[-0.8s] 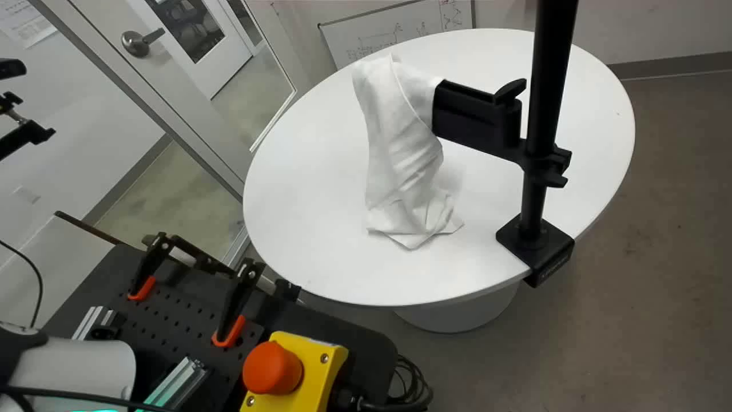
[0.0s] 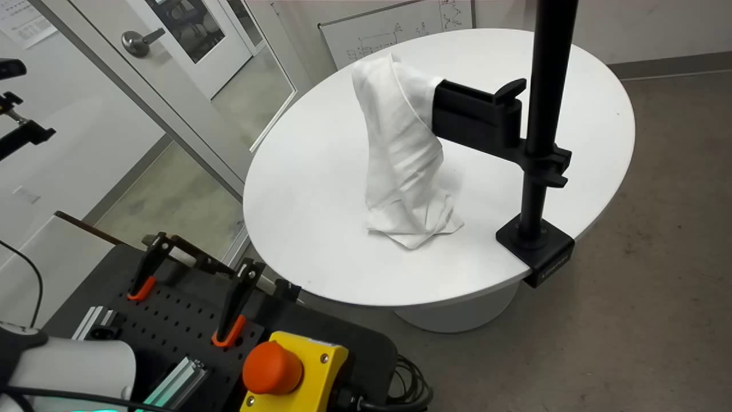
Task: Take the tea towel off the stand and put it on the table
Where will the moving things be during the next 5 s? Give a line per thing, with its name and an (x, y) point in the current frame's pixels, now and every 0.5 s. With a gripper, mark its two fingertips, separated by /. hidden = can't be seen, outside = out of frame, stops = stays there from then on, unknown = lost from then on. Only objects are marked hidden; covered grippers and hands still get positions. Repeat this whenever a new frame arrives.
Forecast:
black robot gripper: outside outside outside outside outside outside outside (320, 13)/(376, 0) (324, 39)/(381, 23) (335, 59)/(387, 45) (349, 75)/(392, 63)

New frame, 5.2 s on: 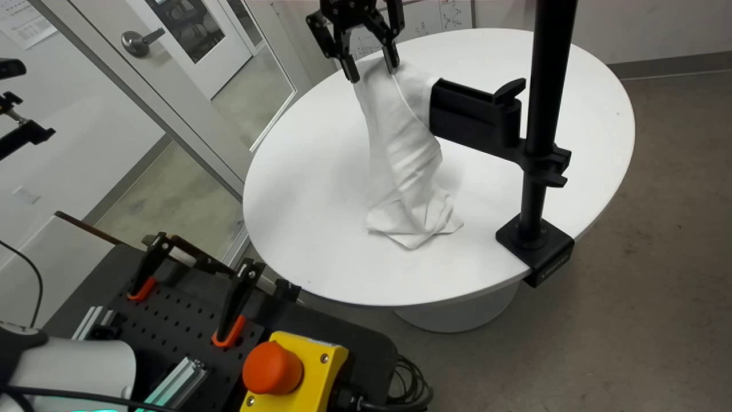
white tea towel with blue stripes: (403, 152) (399, 147) (396, 142) (373, 128) (338, 109) (302, 91) (259, 79) (265, 97) (293, 137) (304, 153) (315, 169)
black robot gripper: (355, 81)/(393, 71) (357, 66)/(384, 60) (360, 51)/(375, 49) outside outside outside outside outside (247, 80)/(258, 76) (258, 90)/(272, 82) (266, 98)/(287, 85)

